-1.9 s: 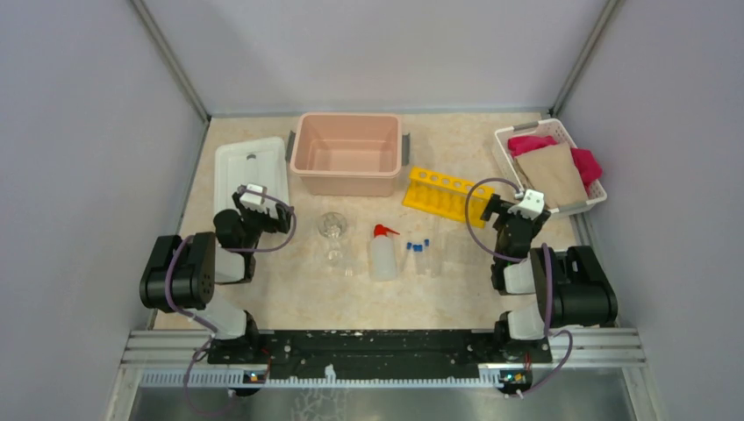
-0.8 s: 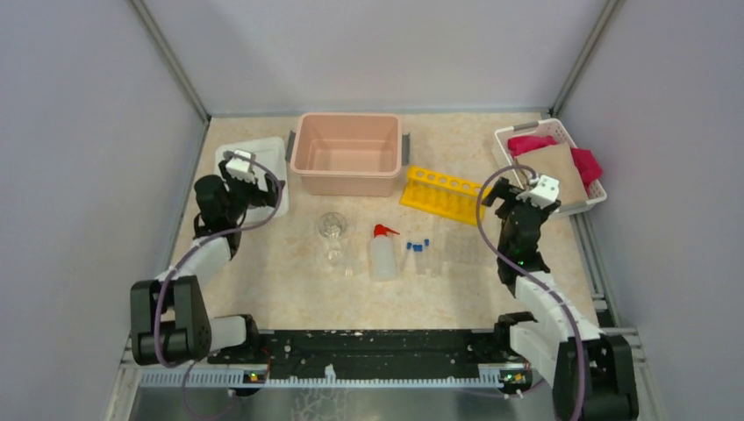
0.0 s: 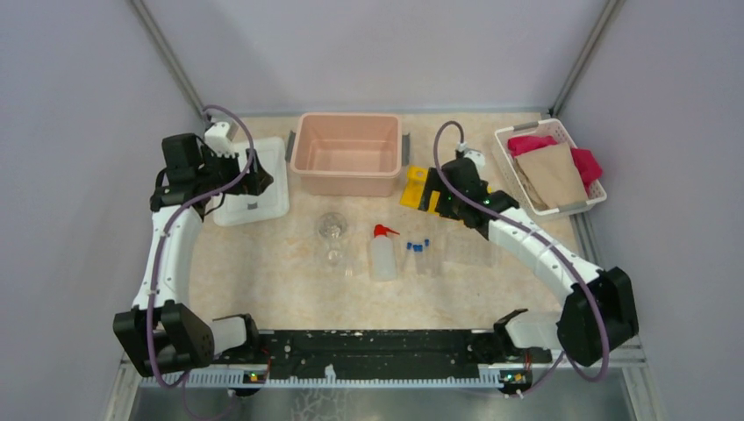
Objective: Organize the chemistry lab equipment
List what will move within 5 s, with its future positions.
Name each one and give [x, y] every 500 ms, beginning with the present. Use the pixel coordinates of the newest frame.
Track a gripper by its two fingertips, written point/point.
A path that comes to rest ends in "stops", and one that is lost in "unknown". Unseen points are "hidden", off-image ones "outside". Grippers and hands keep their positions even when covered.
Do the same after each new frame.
clear glass test tube: [432, 255] [432, 255] [432, 255] [432, 254] [423, 237] [371, 206] [328, 201] [321, 192] [322, 187] [323, 185] [400, 183]
robot's left gripper: [243, 175]/[271, 178] [241, 180]/[271, 182] [241, 184]/[270, 187] [244, 179]/[272, 183] [251, 178]/[277, 183] [297, 182]/[316, 197] [321, 193]/[334, 206] [329, 206]/[333, 209] [327, 206]/[330, 210] [325, 209]/[328, 213] [310, 181]/[332, 196]
robot's right gripper: [424, 201]/[457, 209] [425, 217]/[448, 222] [424, 221]/[442, 224] [431, 223]/[438, 224] [422, 206]/[427, 207] [363, 159]/[368, 159] [321, 161]/[326, 161] [318, 153]/[323, 154] [316, 155]/[340, 155] [314, 170]/[318, 169] [400, 150]/[405, 150]

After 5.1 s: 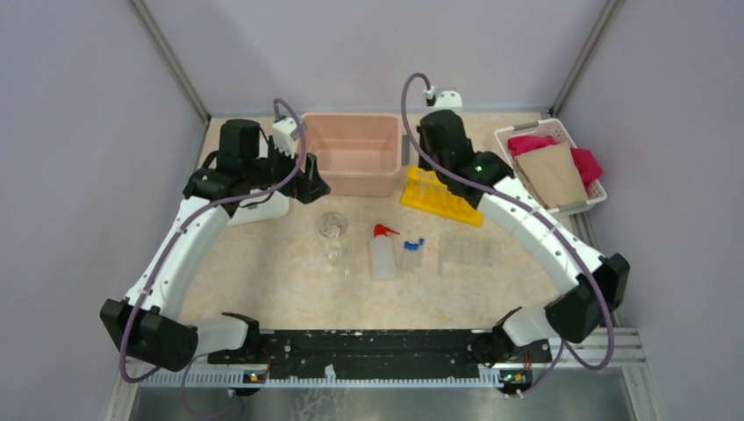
clear glass test tube: [428, 181] [439, 177] [429, 176] [426, 179] [423, 186] [420, 192] [418, 194] stops
robot's left gripper: [306, 175]/[330, 189] [294, 167]/[321, 175] [274, 163]/[301, 165] [278, 164]/[305, 165] [277, 163]/[303, 164] [274, 160]/[301, 163] [270, 157]/[298, 161] [268, 156]/[297, 161] [267, 156]/[296, 161] [264, 158]/[293, 164] [265, 162]/[294, 169]
robot's right gripper: [425, 148]/[431, 148] [454, 128]/[460, 129] [441, 135]/[446, 135] [440, 142]/[445, 143] [438, 152]/[443, 153] [433, 161]/[438, 161] [427, 164]/[432, 164] [422, 160]/[443, 160] [422, 173]/[435, 174] [431, 234]/[439, 235] [425, 250]/[432, 251]

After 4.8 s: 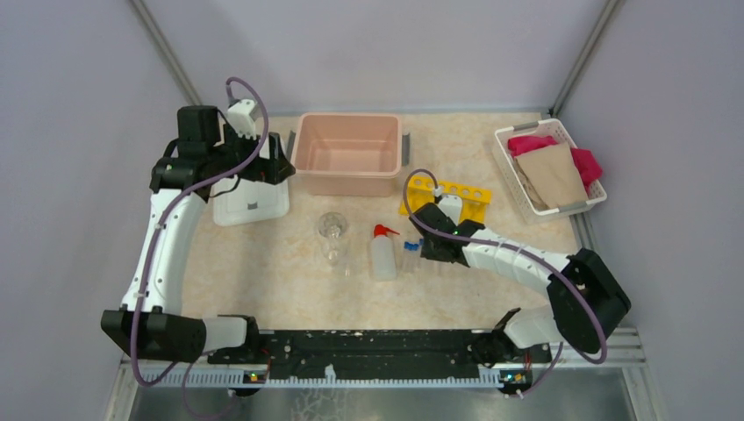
clear glass test tube: [441, 255] [441, 255] [441, 255] [441, 255] [441, 255] [439, 255] [433, 248] [414, 227] [354, 191] [340, 186] [325, 181]
robot's left gripper: [264, 162]/[294, 169] [266, 162]/[295, 169] [266, 163]/[295, 169] [267, 163]/[296, 170] [267, 163]/[296, 170] [268, 163]/[296, 170] [269, 163]/[297, 170] [283, 164]/[307, 175] [318, 187]/[333, 202] [327, 191]/[335, 200] [330, 196]/[332, 198]
robot's right gripper: [428, 250]/[435, 251] [425, 253]/[431, 254] [428, 254]/[431, 255] [431, 244]/[437, 245] [432, 250]/[443, 251] [434, 255]/[445, 256] [433, 253]/[435, 253] [416, 209]/[418, 209] [340, 171]/[343, 171] [326, 169]/[328, 169] [320, 162]/[334, 164]

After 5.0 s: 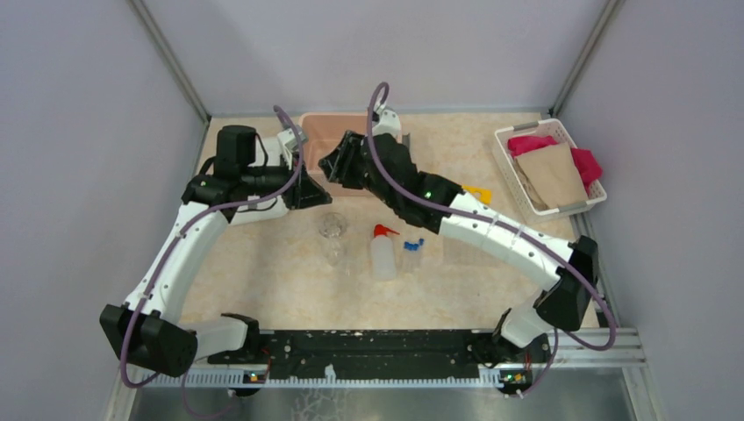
clear glass test tube: [324, 180] [330, 188] [329, 190] [327, 191] [335, 192] [388, 195] [441, 198] [452, 204] [448, 205] stops
robot's left gripper: [330, 196]/[332, 199] [328, 202]/[330, 205] [328, 204]/[330, 207] [329, 206]/[331, 210] [331, 206]/[332, 209] [326, 194]/[338, 217] [314, 190]/[334, 209] [303, 183]/[327, 198] [296, 181]/[322, 195] stops
robot's right gripper: [322, 161]/[336, 163] [332, 176]/[345, 178] [345, 165]/[357, 167] [326, 181]/[336, 182] [325, 182]/[331, 182] [332, 183]/[334, 183] [441, 185]/[443, 185] [460, 190]/[461, 190] stops

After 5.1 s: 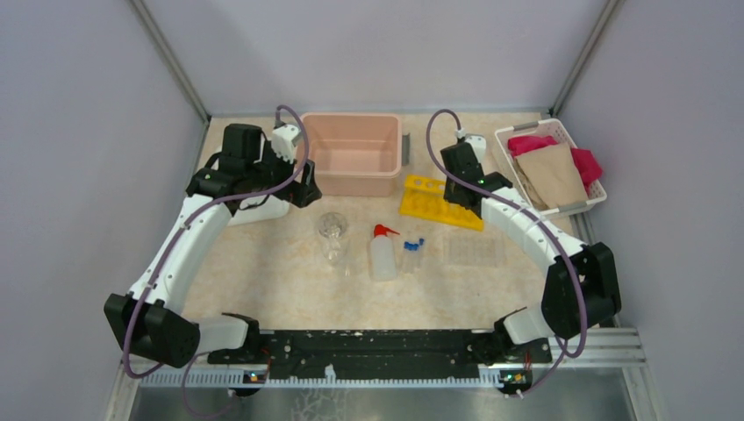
robot's right gripper: [456, 193]/[458, 193] [456, 191]/[458, 191] [455, 189]/[457, 190] [455, 189]/[457, 189] [456, 190]/[457, 190] [454, 195]/[455, 195] [445, 197]/[459, 199] [456, 224]/[463, 225] [451, 255]/[455, 255] [449, 247]/[452, 248] [446, 244]/[449, 244]

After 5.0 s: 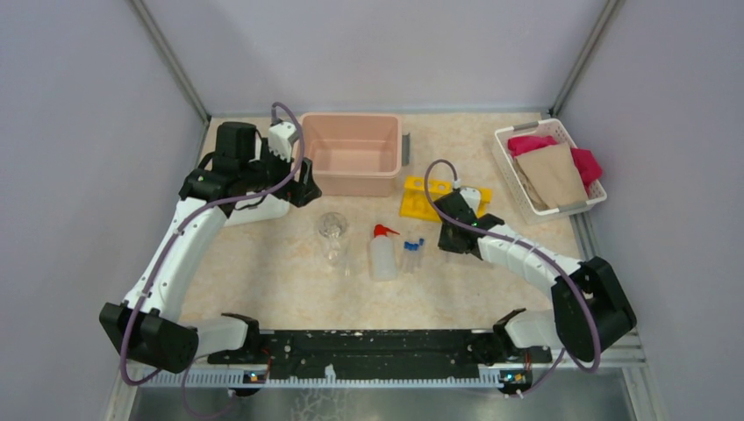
blue-capped tube: [420, 254] [420, 254] [419, 253] [418, 252] [416, 251] [417, 245] [379, 215] [330, 187] [328, 188] [323, 194] [322, 196]
robot's left gripper: [294, 177]/[320, 192] [295, 177]/[320, 192] [295, 178]/[320, 192] [295, 178]/[320, 192] [296, 176]/[321, 191] [297, 173]/[322, 187] [311, 183]/[330, 198] [324, 196]/[337, 208] [330, 200]/[331, 202] [327, 204]/[328, 207] [326, 205]/[327, 208]
robot's right gripper: [446, 244]/[448, 244] [439, 238]/[442, 238] [422, 244]/[425, 244] [419, 245]/[422, 245] [414, 241]/[419, 241] [418, 235]/[419, 235] [378, 197]/[378, 197] [329, 172]/[330, 172] [325, 174]/[328, 174] [323, 178]/[337, 178] [321, 181]/[325, 181]

